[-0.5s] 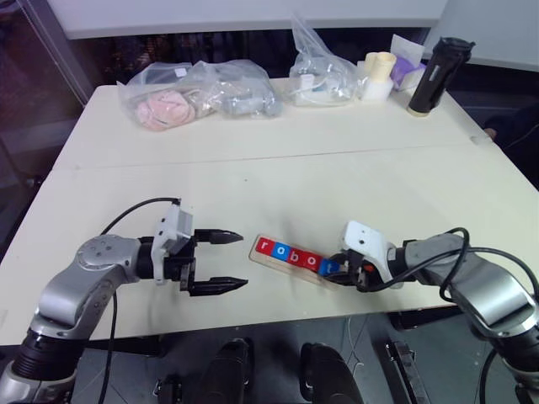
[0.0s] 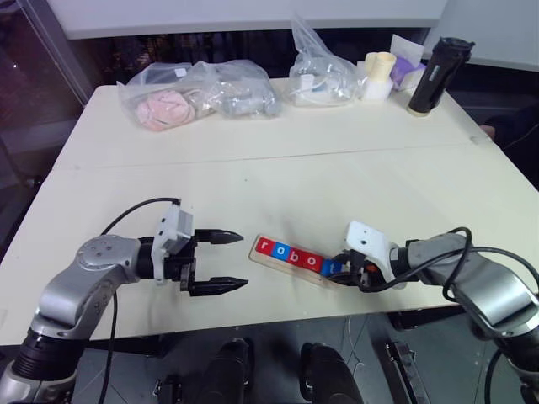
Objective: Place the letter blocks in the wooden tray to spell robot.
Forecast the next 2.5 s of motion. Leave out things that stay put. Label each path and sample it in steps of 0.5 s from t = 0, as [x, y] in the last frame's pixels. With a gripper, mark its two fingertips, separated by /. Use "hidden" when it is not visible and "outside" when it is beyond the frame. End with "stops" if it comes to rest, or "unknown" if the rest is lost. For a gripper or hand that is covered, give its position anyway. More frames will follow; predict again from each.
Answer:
blue letter t block: [331, 268] [332, 268] [329, 268] [329, 264] [329, 260] [328, 257]
right gripper: [331, 259]/[326, 278] [332, 259]/[327, 277] [328, 259]/[324, 278] [327, 253]/[321, 280] [329, 243]/[321, 275] [333, 233]/[322, 268]

